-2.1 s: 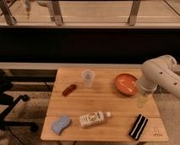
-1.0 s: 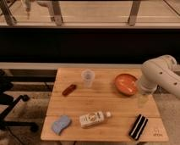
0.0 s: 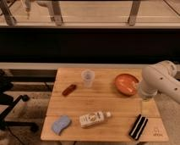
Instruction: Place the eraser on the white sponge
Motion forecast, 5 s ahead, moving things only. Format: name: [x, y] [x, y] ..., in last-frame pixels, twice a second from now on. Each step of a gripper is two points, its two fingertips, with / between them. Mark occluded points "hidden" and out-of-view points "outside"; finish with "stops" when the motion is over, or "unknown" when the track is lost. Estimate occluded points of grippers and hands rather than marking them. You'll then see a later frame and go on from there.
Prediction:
robot's right gripper: [142, 111]/[133, 86] [147, 117]/[135, 91] [148, 122]/[134, 96] [149, 125]/[133, 100] [150, 128]/[133, 103] [151, 130]/[132, 106] [151, 133]/[131, 110] [151, 135]/[131, 112] [151, 138]/[131, 115] [149, 137]/[132, 118] [144, 133]/[136, 123]

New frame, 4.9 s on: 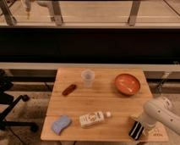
black eraser with white stripes: [138, 127] [137, 127] [137, 127] [138, 124] [138, 123] [138, 122] [136, 121] [135, 120] [133, 120] [133, 119] [132, 118]
robot's right gripper: [145, 134]/[135, 122] [142, 128]/[139, 125] [142, 128]/[140, 126] [142, 125]/[141, 123] [143, 125]/[142, 123] [143, 122]/[141, 120] [140, 121]/[139, 120] [138, 121]/[136, 119] [138, 120]/[136, 119] [138, 121]/[134, 117] [135, 119]/[134, 118]

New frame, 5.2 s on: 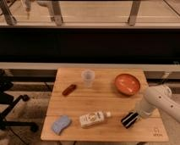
black eraser with white stripes: [132, 118] [131, 117] [130, 115] [129, 113] [126, 112] [123, 111] [119, 111] [111, 110] [104, 111] [102, 113] [99, 115]
robot's right gripper: [135, 118]/[134, 117] [134, 119]/[132, 116] [133, 115]/[132, 114] [132, 114]/[131, 113] [130, 112]/[129, 111] [126, 110]/[125, 109] [120, 110]/[119, 109] [115, 110]/[114, 109] [109, 110]/[108, 109] [103, 112]/[102, 111] [105, 116]/[102, 111]

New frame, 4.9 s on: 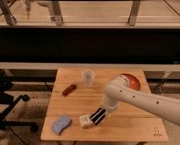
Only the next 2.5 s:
black eraser with white stripes: [100, 114] [97, 116] [96, 117] [94, 118] [92, 118] [92, 117]
robot's right gripper: [105, 115]/[102, 112] [103, 118]/[97, 110] [100, 116]/[98, 114] [98, 116]/[97, 114] [97, 116]/[95, 114] [98, 117]/[93, 111]

